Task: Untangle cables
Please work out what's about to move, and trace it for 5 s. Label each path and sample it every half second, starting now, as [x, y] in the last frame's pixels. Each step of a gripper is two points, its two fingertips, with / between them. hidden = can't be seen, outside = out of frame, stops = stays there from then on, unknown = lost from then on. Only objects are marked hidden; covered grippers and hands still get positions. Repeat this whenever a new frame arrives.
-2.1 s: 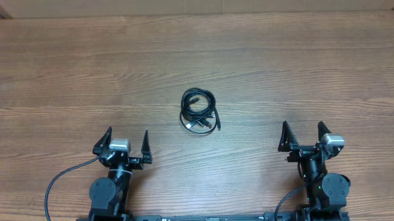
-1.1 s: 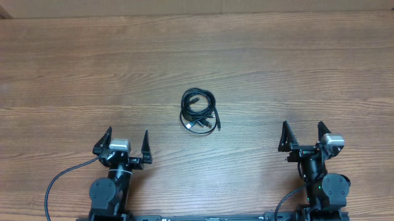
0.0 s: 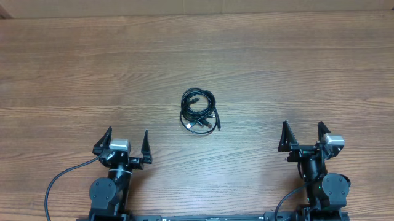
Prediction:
long black cable: [199, 112] [199, 112] [199, 112] [199, 112] [199, 112] [199, 112] [199, 112] [200, 110] [205, 103] [212, 100] [218, 106]
thin black cable: [199, 108] [199, 108] [199, 108] [199, 108] [199, 108] [199, 108] [199, 108] [200, 107] [206, 101] [214, 99] [221, 105]
black cable with silver USB plug: [198, 109] [198, 109] [198, 109] [198, 109] [198, 109] [198, 109] [198, 109] [199, 108] [206, 101] [215, 99] [221, 106]
robot's left gripper: [113, 129]/[146, 132] [114, 133]/[147, 135] [109, 129]/[143, 131] [118, 134]/[151, 134] [134, 90]/[163, 88] [160, 69]/[187, 77] [180, 88]/[199, 98] [188, 94]/[197, 99] [196, 93]/[196, 93] [204, 89]/[205, 89] [212, 92]/[212, 93]
robot's right gripper: [287, 122]/[318, 122] [285, 124]/[315, 125] [290, 120]/[322, 123] [293, 106]/[327, 111] [289, 104]/[322, 108] [288, 104]/[320, 108] [287, 104]/[320, 109] [287, 106]/[319, 111] [282, 104]/[313, 108] [254, 99]/[273, 98] [235, 103]/[243, 102]

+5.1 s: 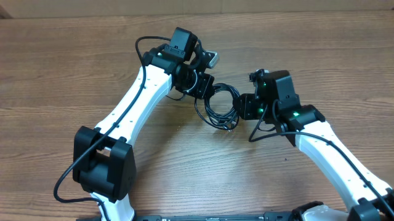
long black cable: [219, 107] [226, 119] [237, 134] [239, 134] [237, 134] [235, 134] [234, 133] [233, 130] [224, 119] [216, 108] [236, 124]
thin black cable: [222, 106] [228, 117] [237, 129] [239, 129] [237, 129] [235, 129] [235, 129] [234, 127] [236, 121] [238, 115] [244, 116]
black cable with silver USB plug: [222, 107] [228, 117] [236, 129] [239, 130] [237, 130] [234, 130] [234, 129] [234, 127] [237, 122] [240, 116] [244, 116]
robot's left gripper: [213, 93]/[213, 93] [196, 103]/[197, 103] [181, 99]/[199, 104] [213, 89]/[230, 103] [220, 99]/[234, 113] [222, 107]/[235, 120] [225, 108]/[230, 113] [217, 114]/[217, 114] [170, 74]/[170, 74] [131, 41]/[131, 41] [106, 38]/[107, 38]
robot's right gripper: [236, 103]/[243, 102] [244, 116]/[244, 116] [256, 121]/[256, 121] [260, 122]/[260, 122] [253, 124]/[253, 124] [252, 124]/[252, 124] [252, 124]/[252, 124] [253, 125]/[253, 125] [261, 127]/[261, 127] [271, 131]/[271, 131] [283, 118]/[283, 118]

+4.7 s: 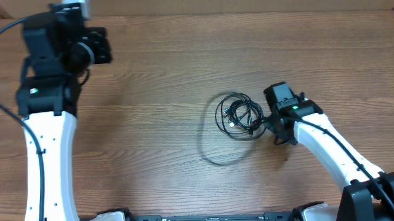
long black cable: [235, 124] [237, 124] [238, 125] [238, 125] [238, 123] [243, 125] [240, 121] [225, 112] [206, 100] [206, 106] [214, 115]
robot's left gripper: [103, 32]/[103, 32] [130, 49]/[143, 48] [202, 75]/[217, 82] [230, 85]/[245, 99] [232, 87]/[243, 100] [235, 99]/[235, 99] [215, 85]/[215, 85] [187, 66]/[187, 67] [116, 46]/[116, 46] [83, 33]/[88, 30] [135, 49]/[152, 45]
robot's right gripper: [285, 129]/[285, 129] [274, 117]/[276, 118] [273, 106]/[288, 114] [276, 115]/[291, 123] [276, 116]/[292, 124] [276, 116]/[292, 124] [273, 110]/[292, 120] [264, 95]/[282, 104] [260, 103]/[278, 111] [260, 106]/[278, 114] [260, 109]/[279, 117]

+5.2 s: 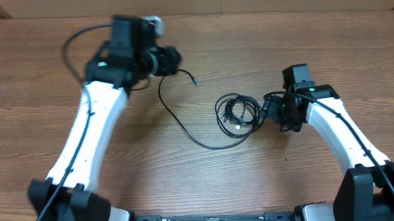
thin black cable: [242, 112] [242, 112] [242, 112] [242, 112] [242, 112] [242, 112] [242, 112] [242, 112] [242, 114] [236, 117] [236, 106]
black cable with silver USB plug: [243, 114] [243, 114] [243, 114] [243, 114] [243, 114] [243, 114] [243, 114] [243, 114] [243, 116] [237, 118] [239, 106]
robot's left gripper: [164, 61]/[182, 60] [214, 103]/[231, 103] [229, 123]/[247, 111] [233, 130]/[249, 118] [230, 126]/[244, 115] [233, 126]/[246, 117] [230, 126]/[243, 117] [234, 127]/[243, 121] [235, 125]/[240, 122] [226, 120]/[226, 120] [240, 99]/[240, 99]
robot's right gripper: [263, 113]/[283, 122] [281, 101]/[303, 114] [282, 105]/[305, 118] [283, 106]/[306, 119] [284, 107]/[307, 121] [284, 108]/[308, 122] [284, 109]/[308, 122] [285, 109]/[308, 122] [285, 110]/[308, 124] [282, 110]/[307, 124] [259, 102]/[278, 109]

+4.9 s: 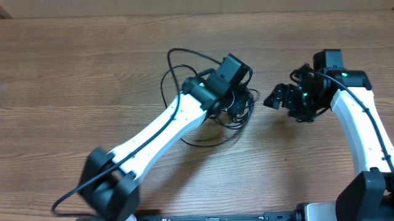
long black cable: [211, 109] [215, 106] [208, 103] [200, 103] [208, 101] [212, 105] [183, 99] [167, 97] [147, 101] stops
thin black cable: [235, 107] [239, 104] [230, 98] [219, 104] [223, 107] [227, 115] [221, 114] [215, 113] [199, 109] stops
black cable with silver USB plug: [238, 107] [243, 103] [243, 95] [217, 101] [226, 96] [244, 103] [227, 105] [219, 104] [202, 101] stops
robot's left gripper: [237, 100]/[238, 100] [242, 100]/[242, 100] [216, 86]/[216, 86] [214, 84]/[214, 84] [218, 84]/[218, 84] [193, 75]/[193, 75] [131, 74]/[131, 74] [112, 77]/[112, 77] [87, 72]/[107, 60] [154, 86]/[176, 85] [148, 116]/[166, 116]
robot's right gripper: [264, 103]/[285, 111] [257, 101]/[267, 104] [278, 97]/[290, 104] [235, 97]/[250, 99] [249, 96]/[250, 96] [282, 104]/[282, 104] [295, 68]/[295, 68] [279, 42]/[287, 44] [284, 55]/[305, 59] [282, 58]/[310, 63] [261, 70]/[287, 74]

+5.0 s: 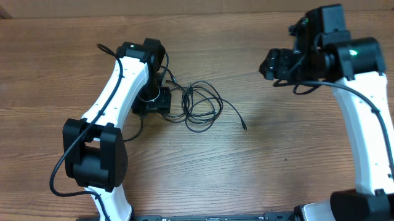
black cable with silver USB plug: [202, 101] [202, 101] [202, 101] [202, 101] [202, 101] [201, 101] [198, 101] [195, 100] [194, 97] [193, 67] [191, 44]
robot's left gripper: [148, 116]/[166, 116] [129, 133]/[150, 131] [125, 132]/[151, 127] [129, 135]/[154, 130] [130, 136]/[155, 131] [130, 136]/[155, 131] [130, 137]/[155, 131] [130, 137]/[155, 132] [127, 136]/[152, 131] stops
robot's right gripper: [261, 70]/[287, 74] [239, 78]/[264, 81] [216, 97]/[236, 97] [219, 101]/[232, 104] [217, 101]/[228, 105] [210, 100]/[220, 104] [200, 96]/[209, 100] [195, 100]/[199, 101] [197, 113]/[197, 113] [195, 53]/[195, 53] outside

